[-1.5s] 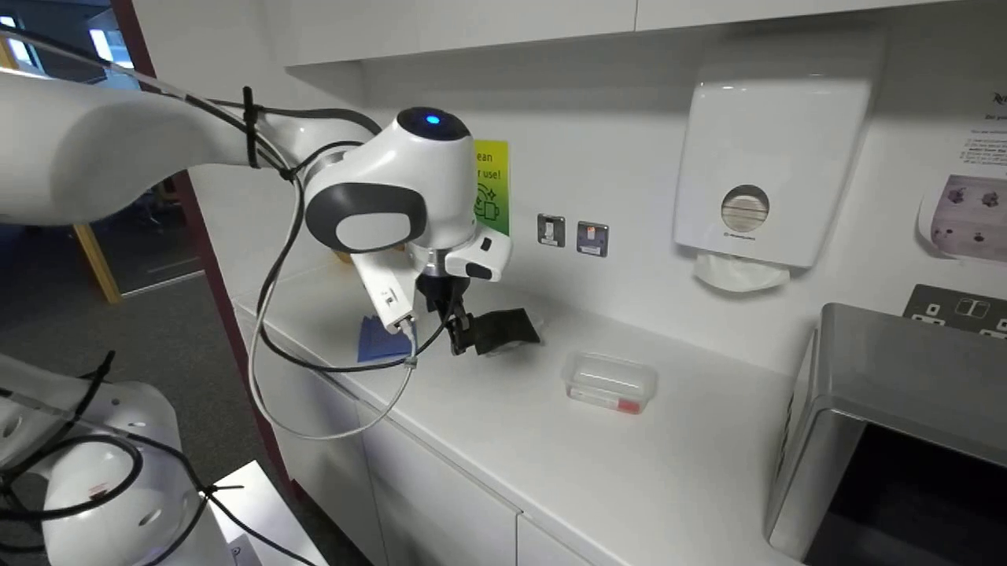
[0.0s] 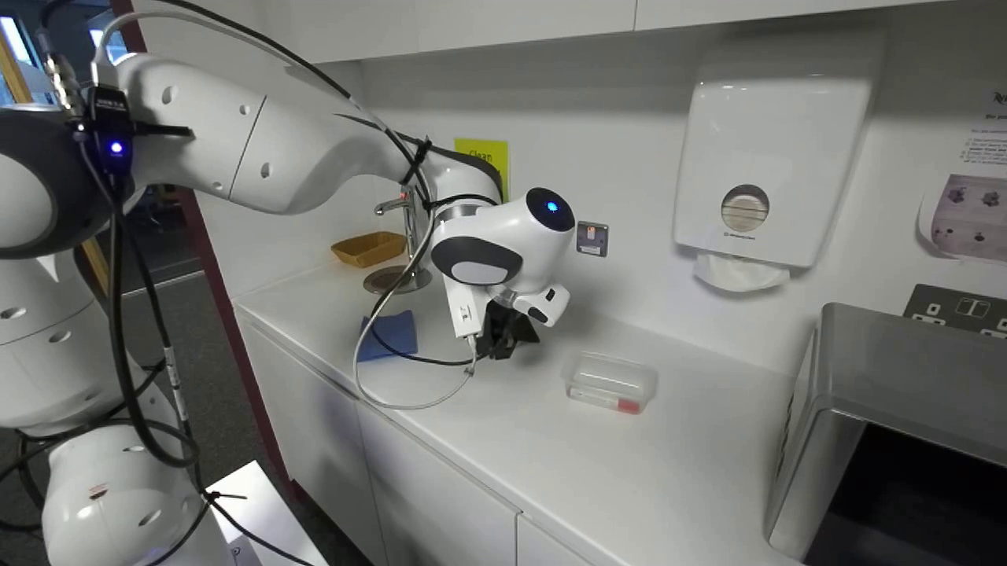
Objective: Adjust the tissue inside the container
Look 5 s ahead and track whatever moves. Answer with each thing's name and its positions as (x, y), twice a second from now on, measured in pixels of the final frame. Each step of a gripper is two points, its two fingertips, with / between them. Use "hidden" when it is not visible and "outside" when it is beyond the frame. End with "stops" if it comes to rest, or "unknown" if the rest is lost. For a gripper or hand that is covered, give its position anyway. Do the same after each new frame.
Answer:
gripper: (492, 356)/(481, 316) (492, 357)/(481, 317) (507, 353)/(502, 313) (530, 358)/(529, 320) (529, 353)/(531, 316) (532, 347)/(534, 323) (527, 352)/(531, 316) (523, 356)/(528, 320) (521, 356)/(526, 320) (521, 351)/(524, 327) (522, 340)/(523, 336)

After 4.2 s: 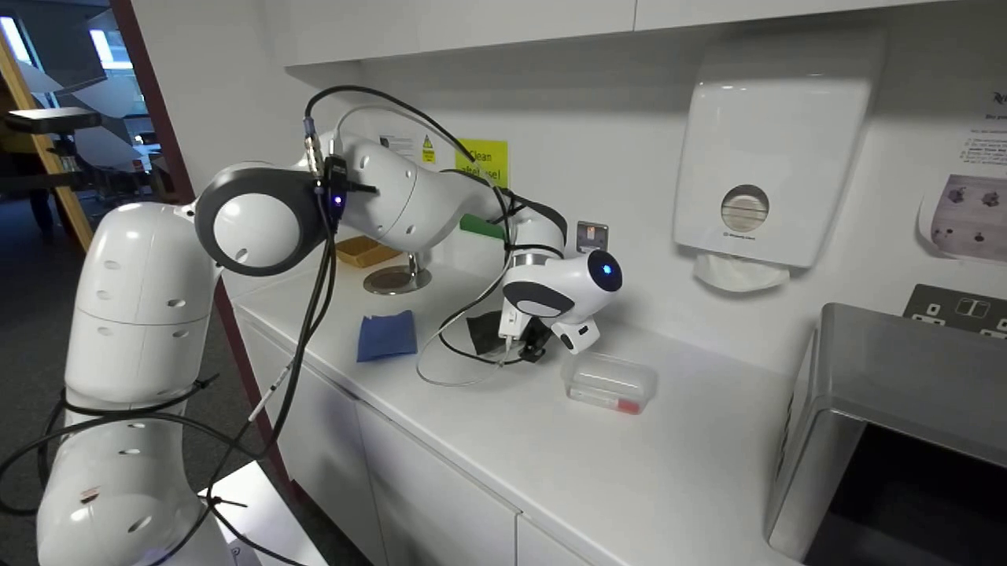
black tissue: (502, 330) (502, 330) (502, 328) (505, 321) (515, 305) (518, 314) (520, 321) (523, 324) (524, 321) (524, 314) (523, 307)
gripper: (521, 356)/(526, 320) (521, 347)/(523, 331) (523, 338)/(523, 337) (528, 324)/(528, 323) (537, 300)/(537, 300) (539, 309)/(539, 309) (543, 315)/(543, 314) (546, 322)/(546, 321) (548, 318)/(548, 317) (547, 305)/(547, 304) (546, 298)/(546, 298)

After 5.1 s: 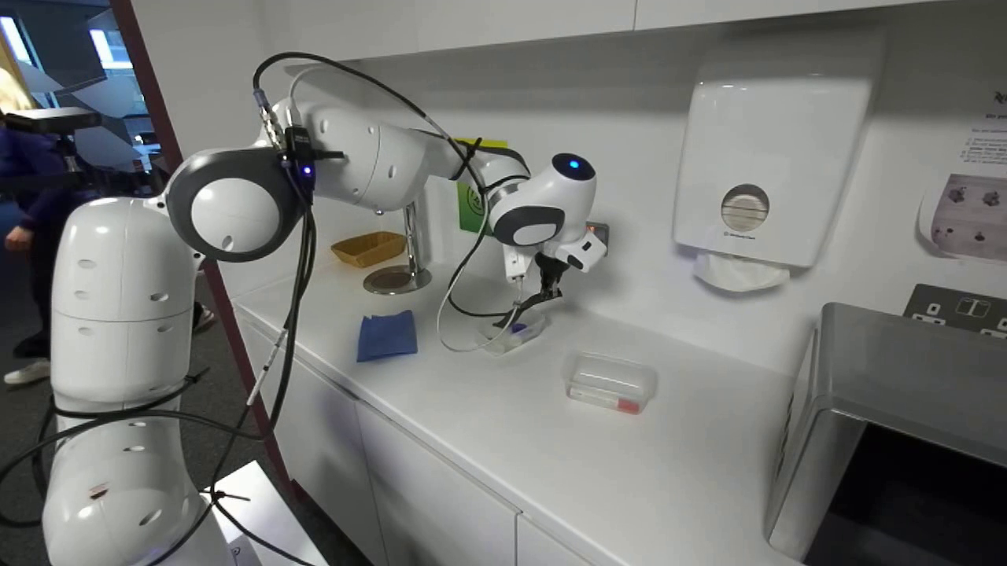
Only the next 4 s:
black tissue: (522, 307) (513, 315) (506, 322) stops
gripper: (545, 298)/(545, 298) (532, 305)/(532, 305) (526, 316)/(525, 315) (527, 324)/(526, 323) (529, 335)/(529, 334) (533, 342)/(530, 324) (541, 339)/(536, 310) (526, 318)/(521, 287) (496, 322)/(482, 298)

